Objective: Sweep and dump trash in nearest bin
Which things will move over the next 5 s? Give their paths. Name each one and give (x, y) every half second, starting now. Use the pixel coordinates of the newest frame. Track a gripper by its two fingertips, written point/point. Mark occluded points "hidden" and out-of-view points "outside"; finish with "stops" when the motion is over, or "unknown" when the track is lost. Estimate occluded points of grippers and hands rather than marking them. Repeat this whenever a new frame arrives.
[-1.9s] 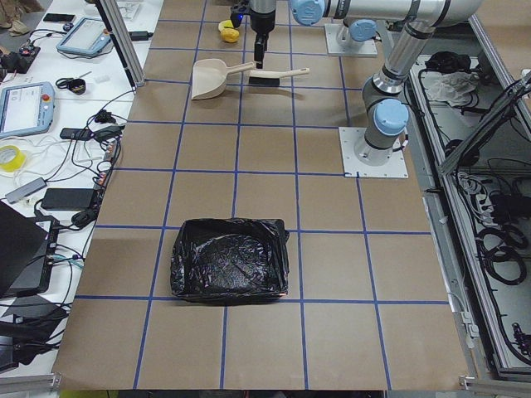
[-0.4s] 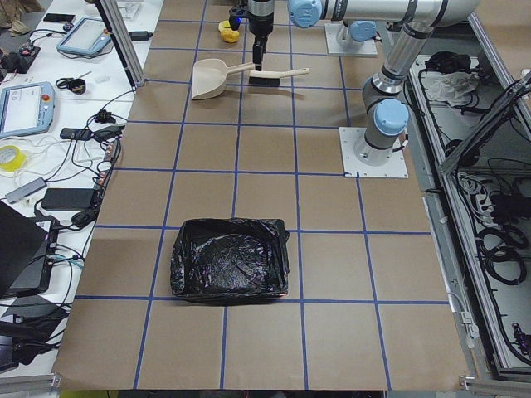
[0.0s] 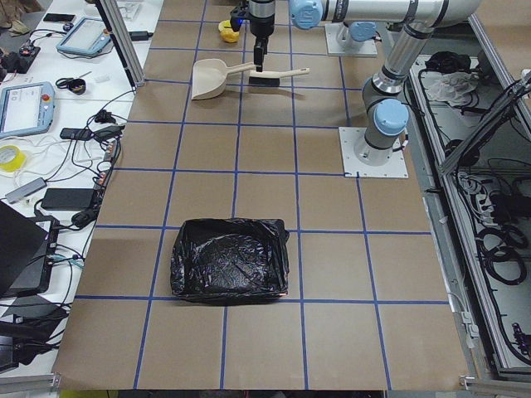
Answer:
robot's left gripper: (260, 73)/(264, 56) (260, 74)/(264, 57) (272, 72)/(275, 56) (287, 63)/(290, 48) (296, 73)/(299, 59) (298, 76)/(300, 62) (297, 77)/(300, 63) (298, 81)/(300, 69) (298, 82)/(300, 72) (298, 80)/(299, 76) (296, 76)/(296, 72)
robot's right gripper: outside outside (246, 17)/(247, 7) (236, 44)/(237, 33) (235, 62)/(235, 51) (238, 75)/(235, 64) (240, 78)/(237, 66) (242, 77)/(240, 67) (243, 77)/(241, 67) stops

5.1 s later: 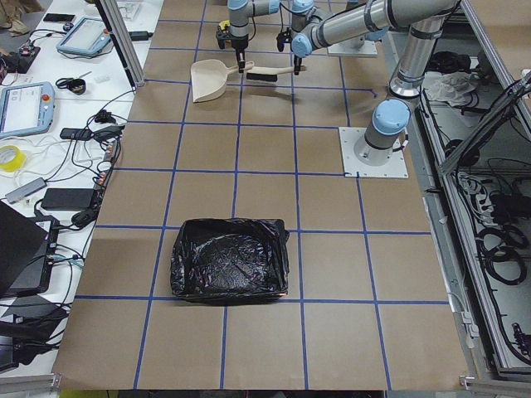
beige dustpan: (212, 79) (205, 53) (199, 27) (205, 13) (211, 5) (215, 2) (218, 1) (221, 4) (224, 7) (226, 9) (227, 11)
hand brush with black bristles: (269, 73) (258, 70) (247, 67) (232, 61) (221, 55) (216, 50) (213, 45) (218, 43) (223, 41) (226, 37) (226, 32)
robot's left gripper: (295, 76)/(295, 72) (292, 76)/(292, 72) (279, 73)/(280, 69) (265, 63)/(265, 60) (250, 56)/(250, 52) (242, 49)/(242, 45) (242, 45)/(241, 41) (247, 42)/(246, 38) (252, 40)/(252, 36) (254, 38)/(253, 34) (253, 32)/(252, 28)
robot's right gripper: (241, 74)/(241, 70) (233, 50)/(232, 45) (229, 18)/(227, 13) outside outside outside outside outside outside stops

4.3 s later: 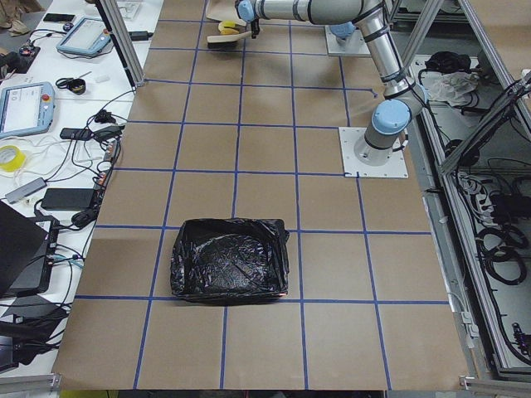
hand brush with black bristles: (226, 40) (226, 34) (226, 29) (227, 23) (232, 16) (233, 13) (234, 11) (232, 12) (223, 19) (215, 25) (211, 27)
yellow sponge: (227, 25) (224, 21) (221, 18) (218, 14) stops
pale yellow curved scrap: (222, 27) (219, 25) (215, 24) (211, 22) (211, 22) stops
robot's left gripper: (254, 40)/(253, 36) (253, 35)/(252, 31) (253, 28)/(251, 24) (254, 22)/(253, 17) (258, 14)/(257, 9) (263, 9)/(262, 5) (268, 3)/outside (255, 13)/(254, 9) (238, 29)/(237, 25) stops

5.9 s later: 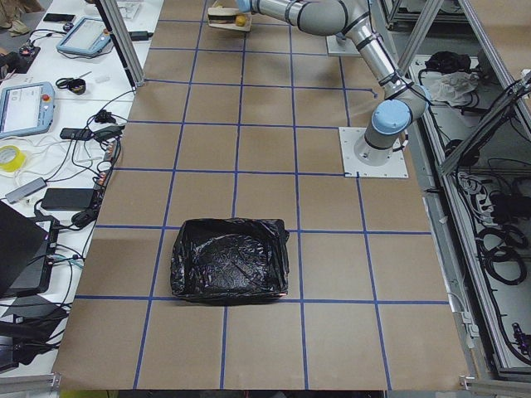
hand brush with black bristles: (225, 14) (217, 11) (208, 10) (199, 33) (212, 48) (236, 59) (259, 70) (264, 73) (268, 76) stops
robot's left gripper: (252, 16)/(252, 11) (248, 13)/(248, 8) (237, 9)/(236, 5) (223, 32)/(223, 27) (243, 56)/(243, 52) (272, 68)/(272, 63) (290, 73)/(290, 69) (292, 77)/(293, 73) (295, 80)/(295, 75) (296, 80)/(297, 72) (290, 73)/(292, 59)

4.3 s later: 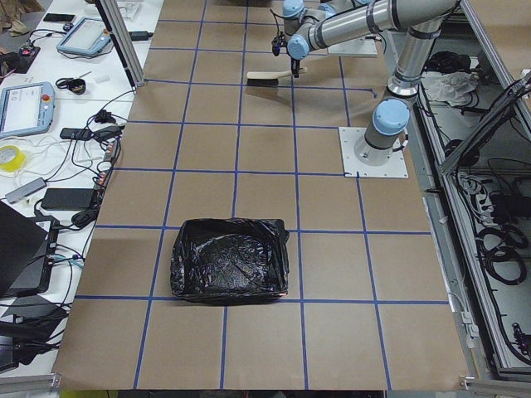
beige dustpan: hidden hidden hidden hidden hidden hidden hidden hidden hidden (187, 0) (187, 11)
robot's left gripper: (296, 79)/(297, 74) (294, 79)/(296, 66) (279, 60)/(281, 46) (249, 62)/(248, 46) (237, 81)/(235, 64) (242, 85)/(241, 69) (241, 90)/(242, 75) (245, 82)/(246, 65) stops
robot's right gripper: outside outside outside outside outside outside outside outside outside outside (218, 1)/outside

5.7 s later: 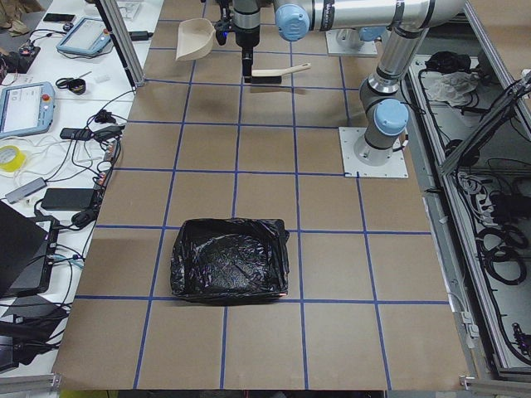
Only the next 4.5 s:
beige dustpan: (197, 38) (205, 52) (213, 67) (216, 75) (216, 76) stops
robot's right gripper: (234, 46)/(234, 41) (246, 61)/(246, 57) (247, 65)/(246, 61) (245, 69)/(245, 64) (245, 70)/(245, 66) (243, 71)/(243, 67) (242, 72)/(241, 67) (241, 71)/(241, 67) (241, 71)/(241, 67) (240, 72)/(240, 63)

